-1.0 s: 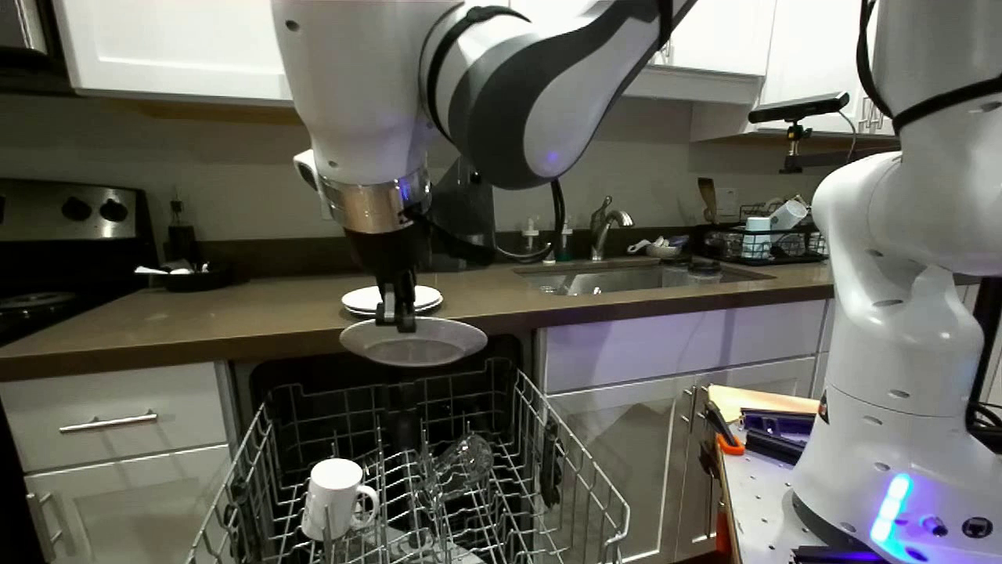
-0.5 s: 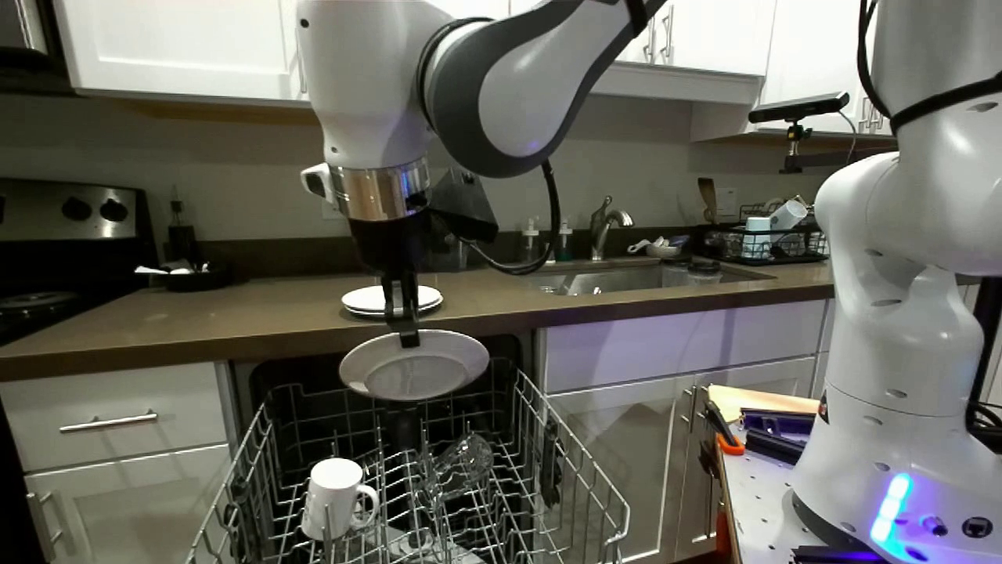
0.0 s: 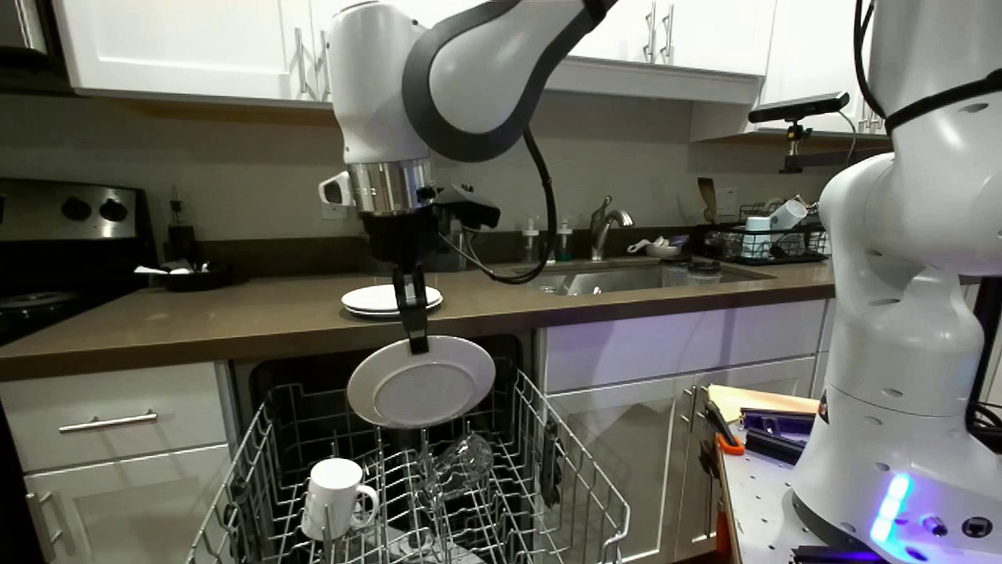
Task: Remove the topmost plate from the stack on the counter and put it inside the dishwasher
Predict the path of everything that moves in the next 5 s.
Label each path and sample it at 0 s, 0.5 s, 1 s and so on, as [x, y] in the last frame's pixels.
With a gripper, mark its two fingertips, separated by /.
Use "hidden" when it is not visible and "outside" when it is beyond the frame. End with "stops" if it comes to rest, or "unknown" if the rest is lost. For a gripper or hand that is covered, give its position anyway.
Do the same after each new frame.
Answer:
white plate: [421, 382] [423, 397] [427, 414] [437, 442] [442, 464] [445, 484] [440, 498] [432, 510] [429, 523] [429, 532] [428, 542]
gripper: [420, 348]/[420, 350] [420, 359]/[420, 361] [424, 373]/[424, 375] [427, 396]/[428, 398] [439, 418]/[440, 419] [443, 436]/[443, 437] [433, 448]/[433, 449] [420, 457]/[420, 459] [417, 472]/[418, 474] [417, 482]/[417, 483] [414, 494]/[414, 496]

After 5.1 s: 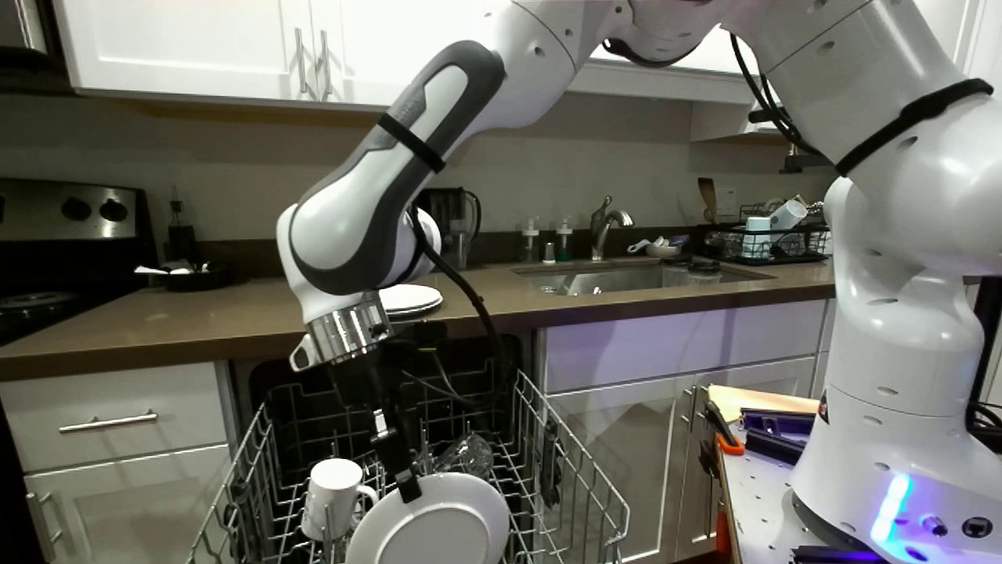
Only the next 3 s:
white plate: [427, 544] [435, 549] [442, 554] [469, 561] [491, 562] stops
gripper: [414, 495]/[414, 497] [415, 508]/[415, 509] [413, 507]/[413, 509] [419, 492]/[419, 507] [414, 472]/[414, 498] [399, 429]/[400, 460] [380, 388]/[375, 425]

